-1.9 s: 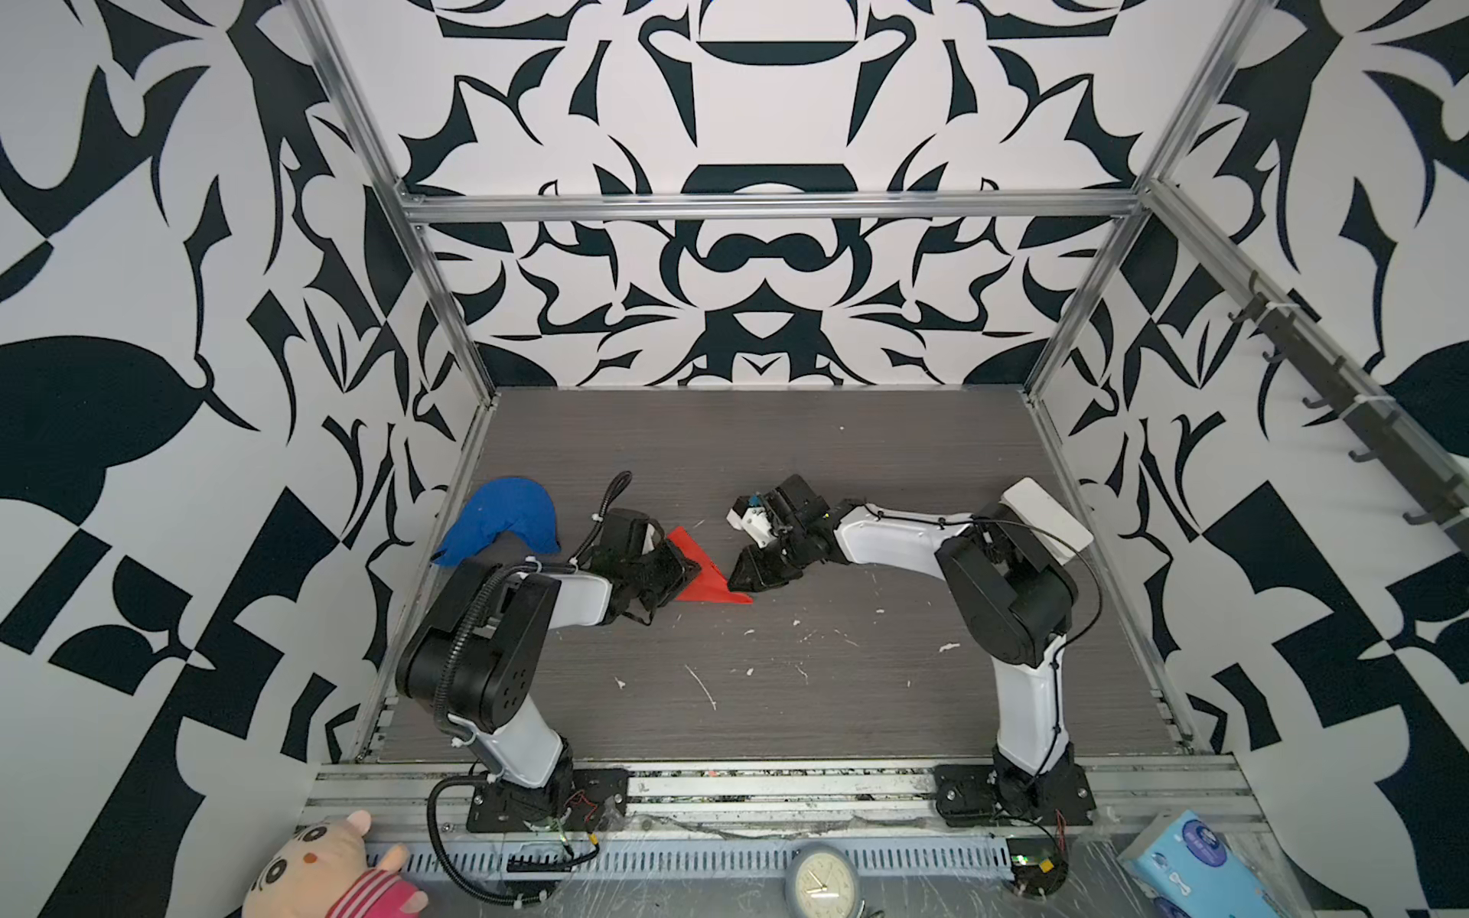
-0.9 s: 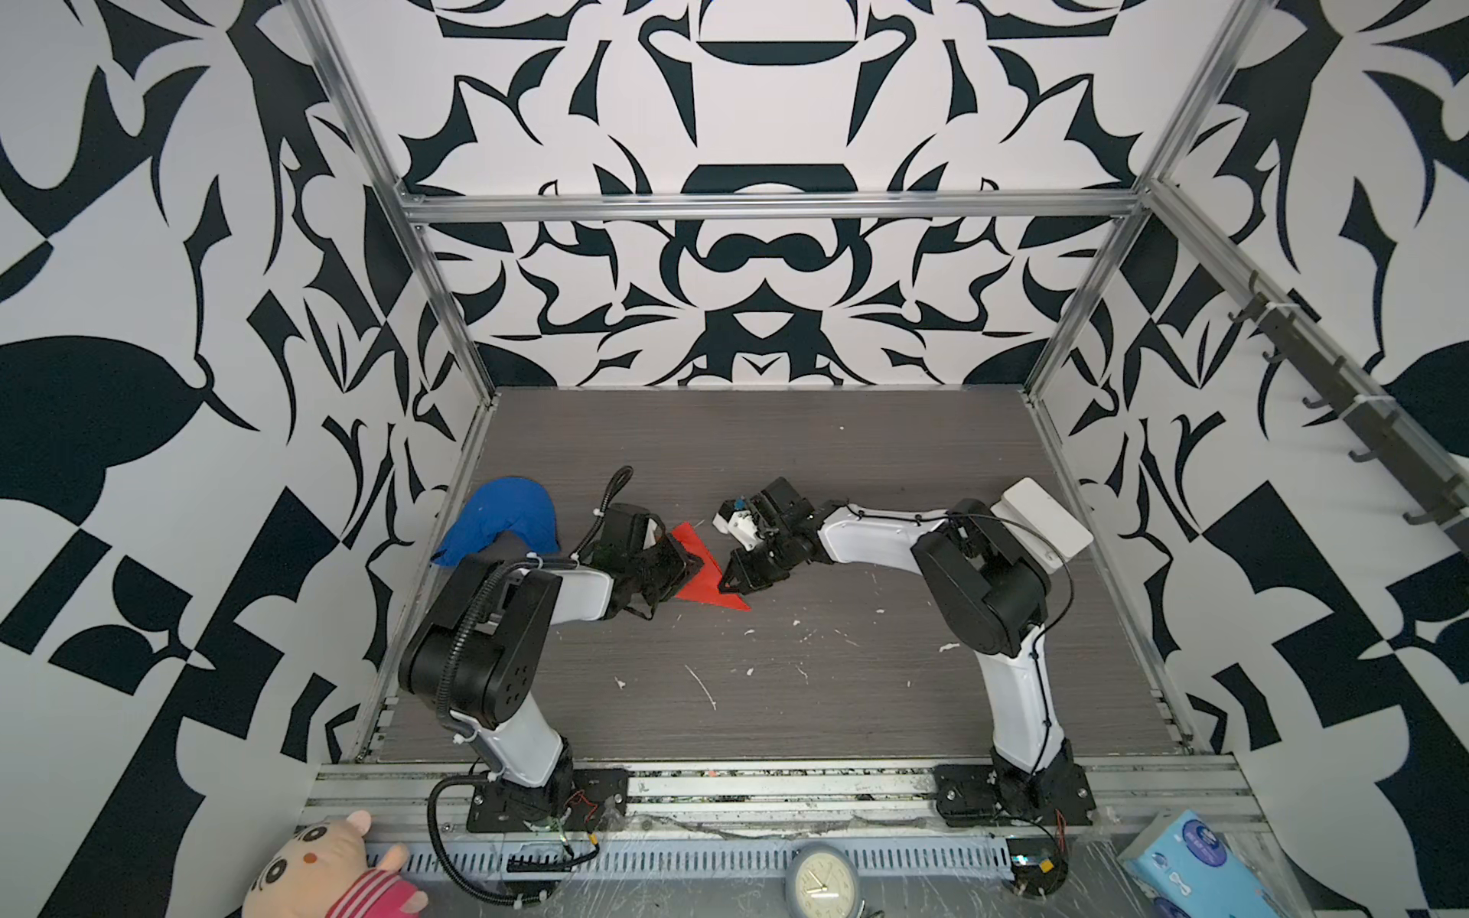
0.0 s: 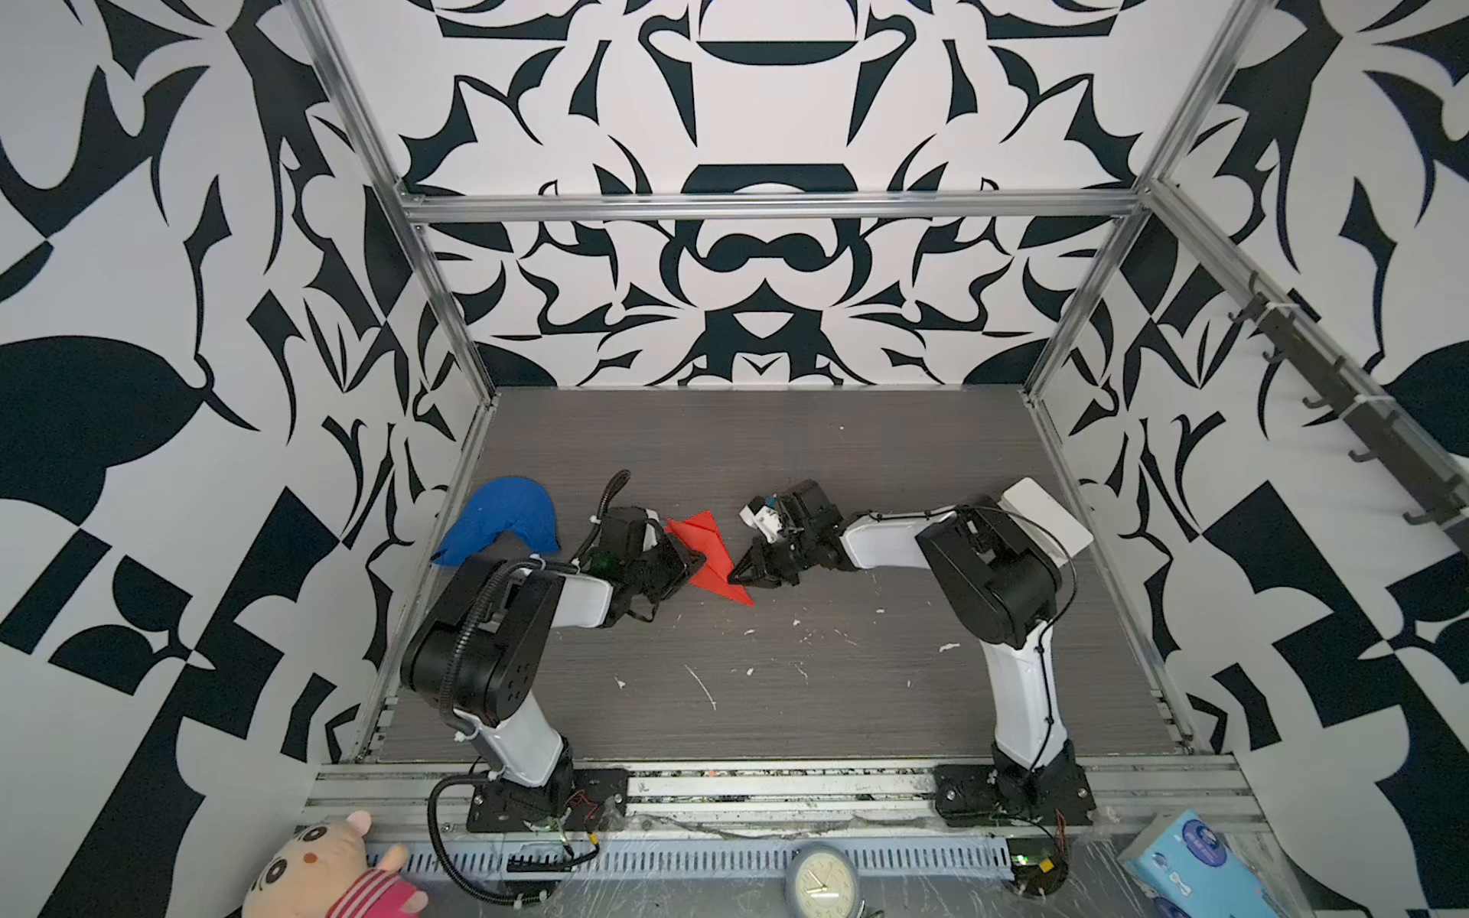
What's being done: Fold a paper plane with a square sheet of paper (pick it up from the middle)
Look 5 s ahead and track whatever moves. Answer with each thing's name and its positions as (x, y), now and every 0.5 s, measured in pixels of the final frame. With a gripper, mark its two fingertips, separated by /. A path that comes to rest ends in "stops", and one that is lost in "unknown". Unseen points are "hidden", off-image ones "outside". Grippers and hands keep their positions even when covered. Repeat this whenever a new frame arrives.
robot's right gripper: (730, 581)/(730, 581) (730, 580)/(730, 580) (730, 577)/(735, 579) (737, 563)/(745, 564) (734, 579)/(739, 579) (739, 584)/(739, 584) (741, 581)/(741, 581) (743, 580)/(743, 580) (754, 566)/(762, 568) (734, 578)/(734, 578) (739, 583)/(739, 583)

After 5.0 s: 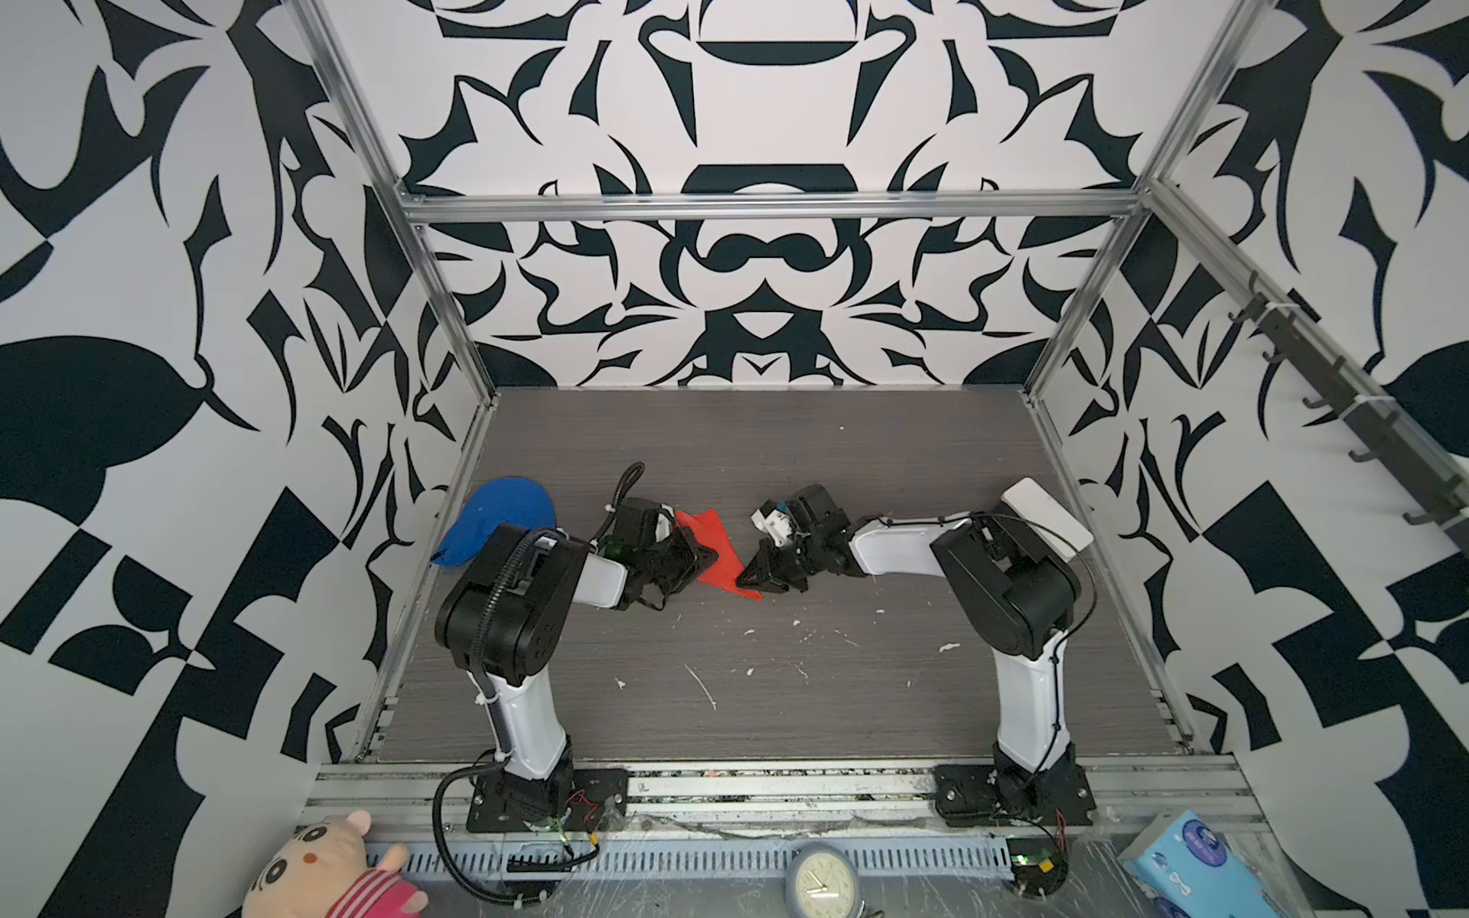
robot's right gripper: (739, 583)/(739, 583) (748, 584)/(748, 584) (746, 584)/(746, 584) (750, 595)/(750, 595) (752, 598)/(752, 598) (764, 588)/(764, 588) (733, 580)/(733, 580) (771, 591)/(771, 591) (731, 568)/(731, 568) (737, 574)/(737, 574) (772, 596)/(772, 596)

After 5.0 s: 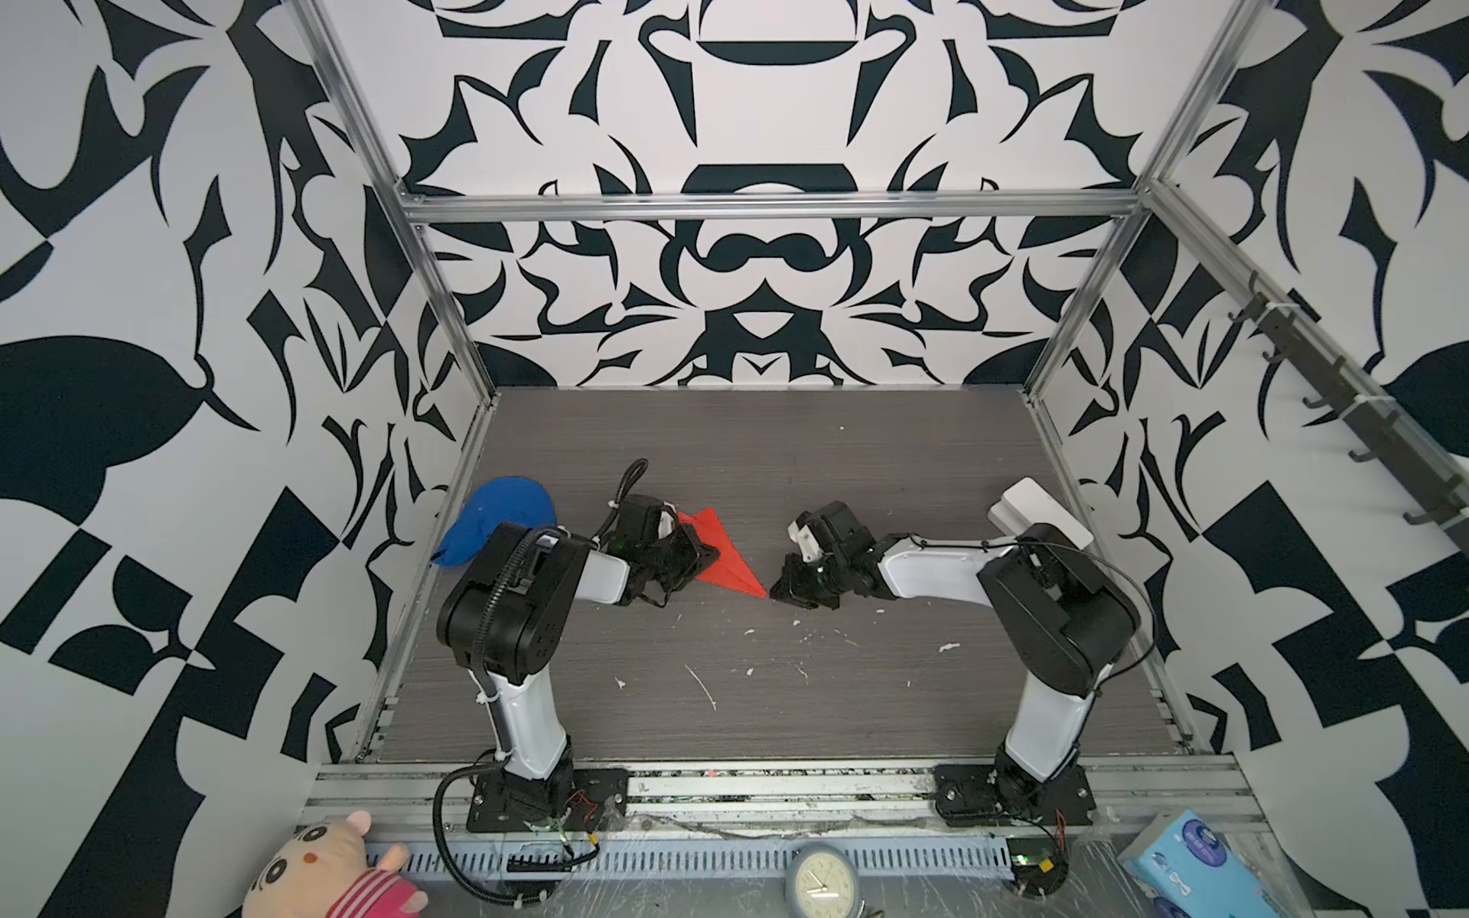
robot's left gripper: (715, 555)/(716, 555) (716, 555)/(716, 554) (718, 554)/(723, 550) (720, 550)/(724, 549) (715, 554)/(717, 553) (713, 553)/(714, 553) (687, 545)/(691, 545) (666, 534)/(673, 533) (633, 512)/(649, 508) (648, 558)/(681, 528) (692, 552)/(710, 533)
robot's right gripper: (772, 596)/(772, 596) (742, 567)/(742, 567) (743, 576)/(743, 576) (745, 576)/(745, 576) (745, 577)/(745, 577) (745, 577)/(745, 577) (745, 577)/(745, 577) (745, 577)/(745, 577) (743, 577)/(743, 577) (728, 538)/(740, 536) (744, 541)/(755, 539)

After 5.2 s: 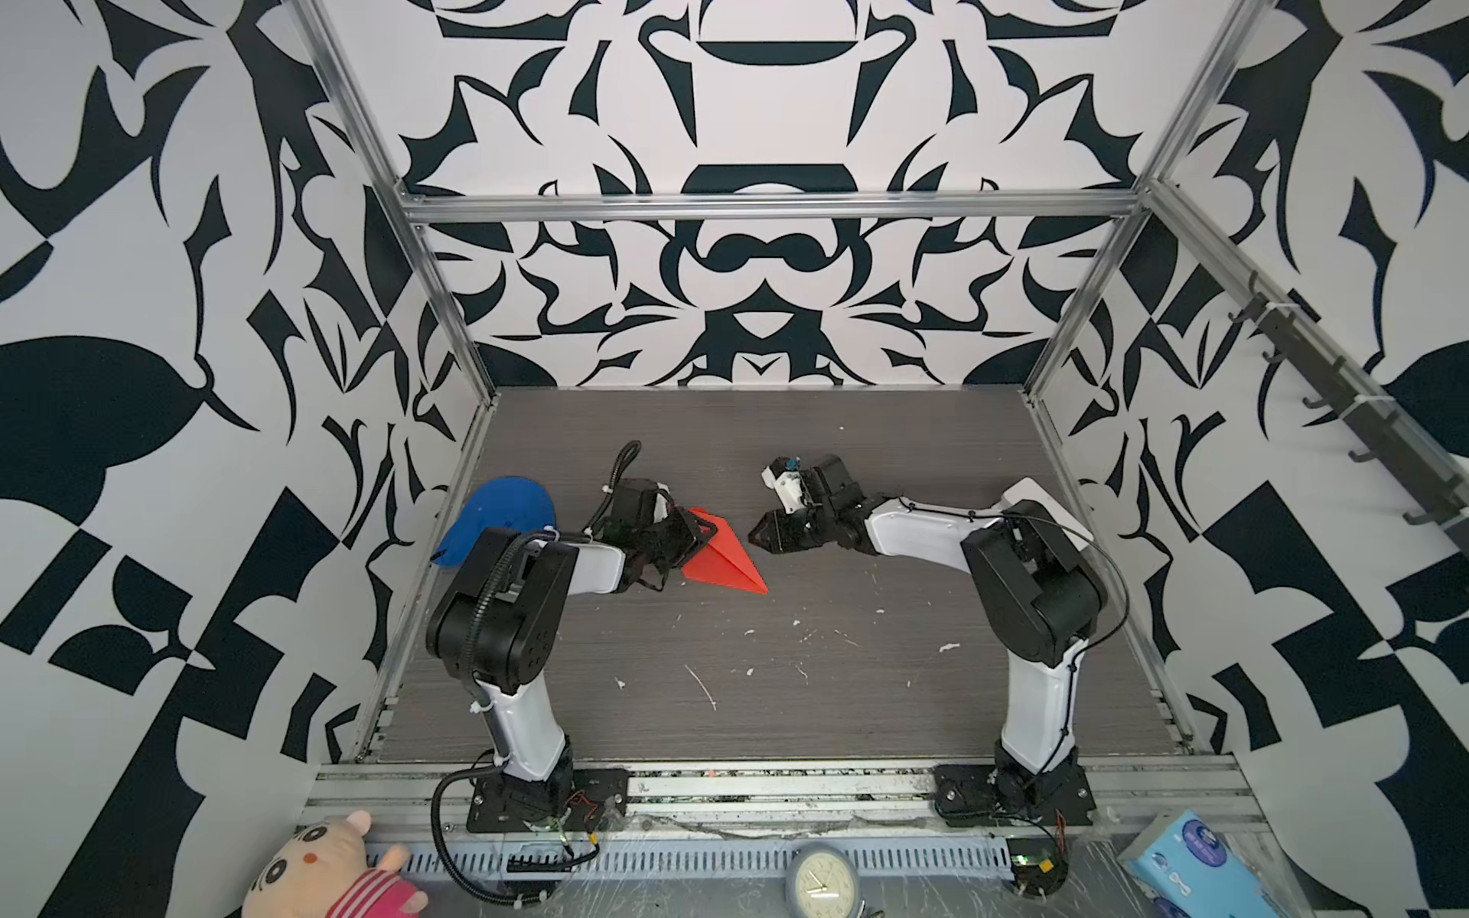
red paper sheet: (712, 551) (695, 542) (634, 535) (673, 526) (695, 526) (709, 560) (709, 558) (710, 558) (715, 559) (724, 554) (737, 542)
robot's left gripper: (706, 538)/(715, 529) (701, 515)/(702, 514) (657, 512)/(659, 512) (675, 531)/(678, 533) (691, 538)/(703, 546) (752, 540)/(785, 541) (676, 544)/(717, 537) (678, 575)/(716, 578) (689, 569)/(710, 572) (709, 574)/(711, 574) (743, 543)/(744, 543)
robot's right gripper: (748, 539)/(759, 537) (785, 523)/(795, 523) (835, 506)/(850, 506) (848, 515)/(860, 517) (845, 519)/(855, 521) (839, 520)/(849, 522) (814, 535)/(824, 537) (811, 532)/(820, 534) (811, 532)/(820, 533) (810, 530)/(818, 532) (773, 544)/(791, 551)

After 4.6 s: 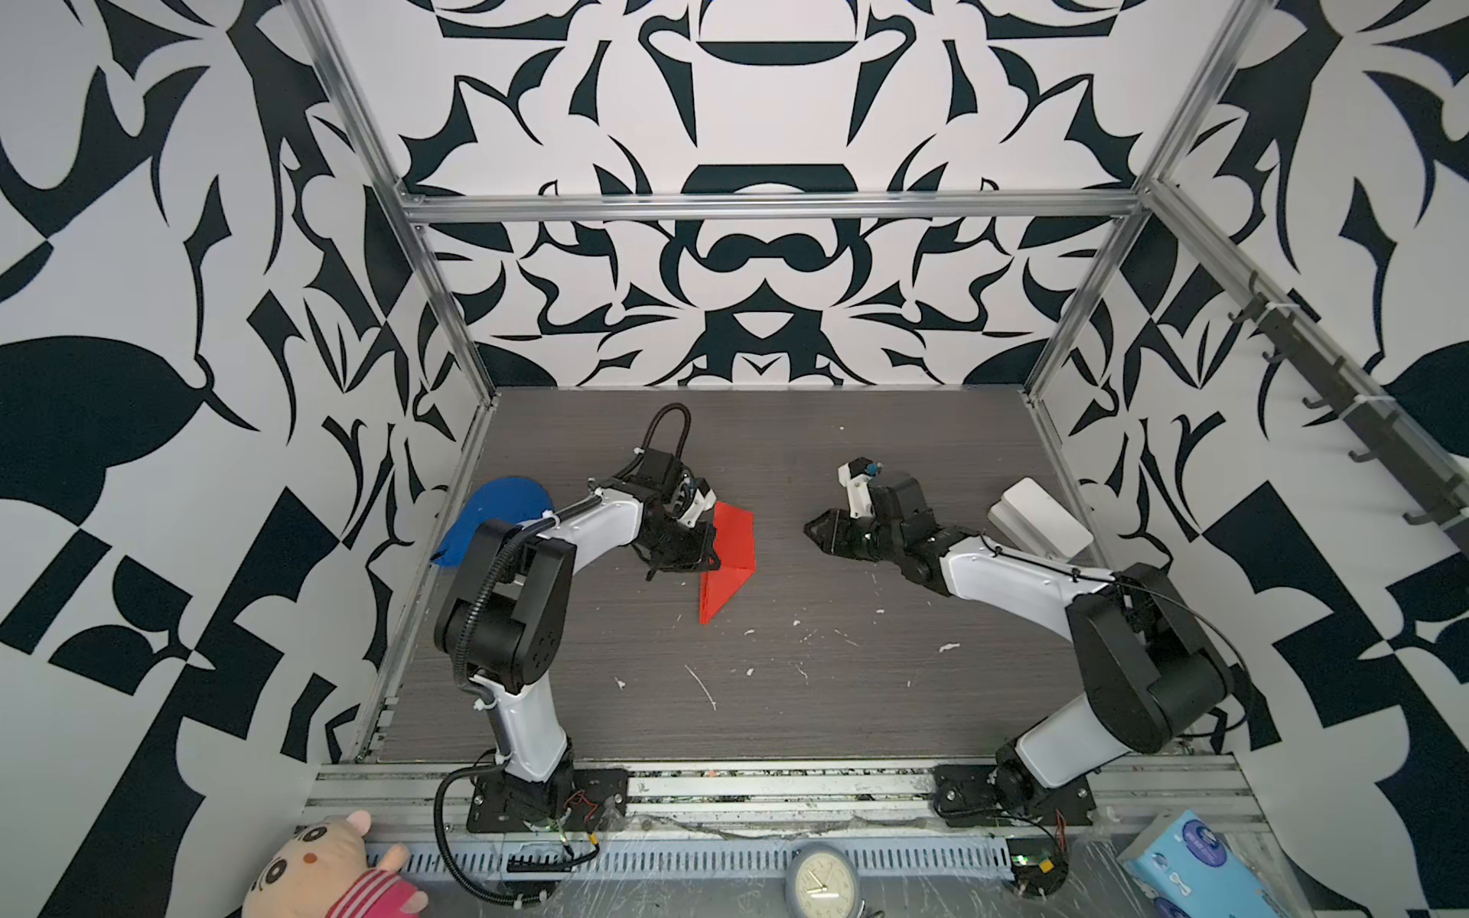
red paper sheet: (725, 553) (740, 539) (754, 525) (763, 519) (773, 530) (789, 531) (803, 530) (806, 537) stops
robot's left gripper: (717, 566)/(717, 566) (748, 536)/(748, 535) (756, 523)/(757, 523) (753, 532)/(754, 532) (734, 540)/(751, 532) (728, 550)/(773, 559) (764, 556)/(801, 592) (784, 554)/(799, 573) (789, 566)/(791, 569) (784, 573)/(791, 582) (789, 570)/(798, 583)
robot's right gripper: (805, 529)/(816, 532) (769, 547)/(786, 555) (764, 521)/(771, 528) (768, 521)/(772, 525) (779, 536)/(779, 536) (796, 535)/(796, 535) (810, 539)/(810, 539) (810, 542)/(810, 542) (810, 541)/(815, 548) (826, 545)/(826, 545) (824, 550)/(824, 550)

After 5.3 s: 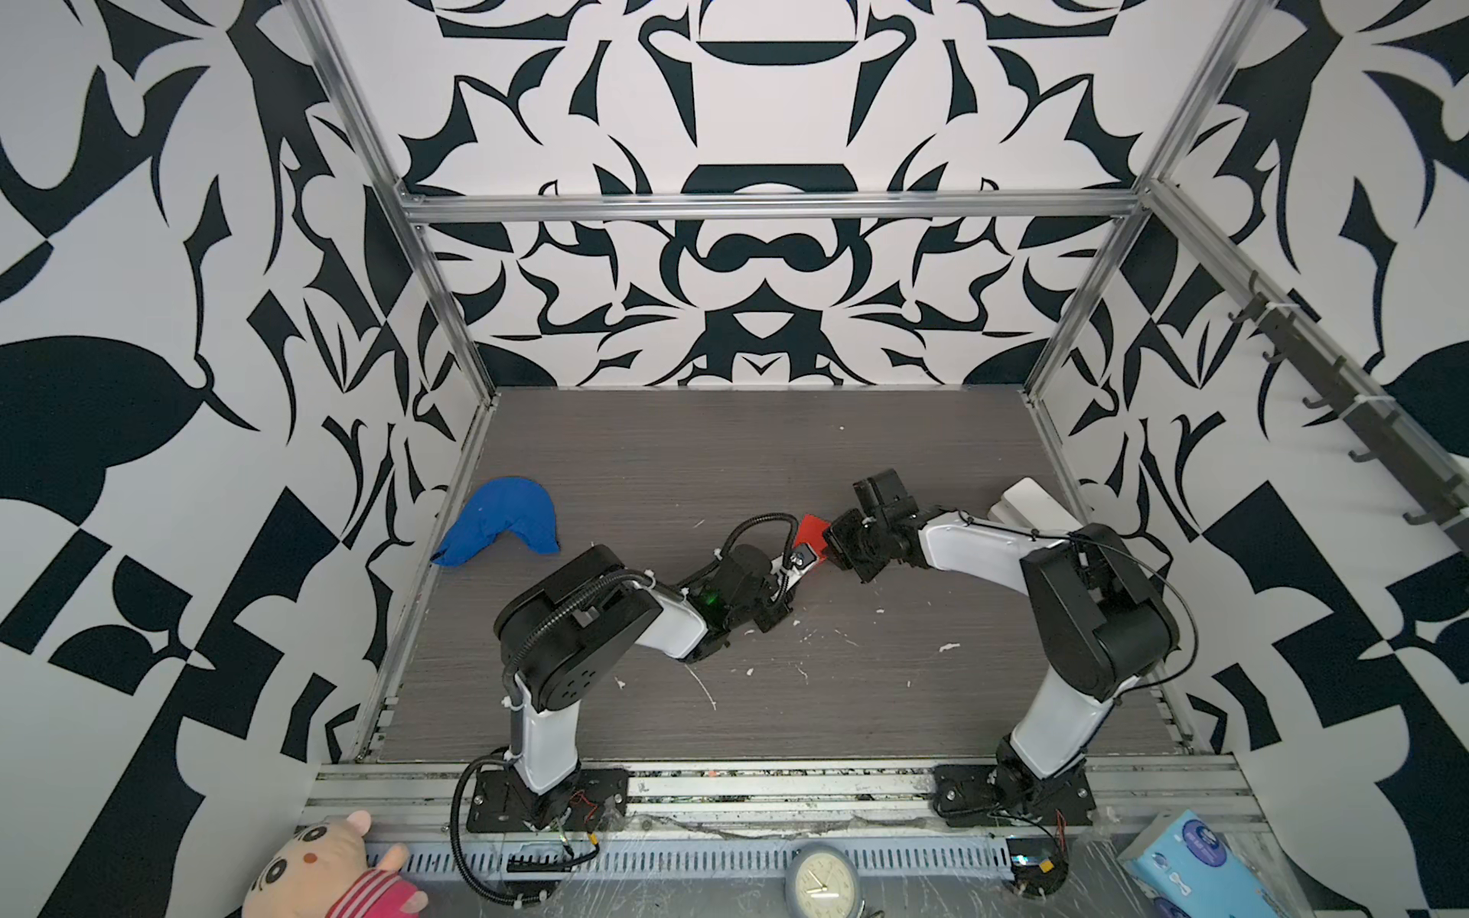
robot's right gripper: (824, 553)/(824, 553) (820, 535)/(835, 555) (847, 523)/(868, 537) (843, 550)/(854, 556) (837, 554)/(844, 558) (833, 549)/(840, 552) (833, 549)/(840, 552) (833, 548)/(839, 551) (832, 547)/(839, 551) (830, 545)/(839, 550) (840, 548)/(850, 554)

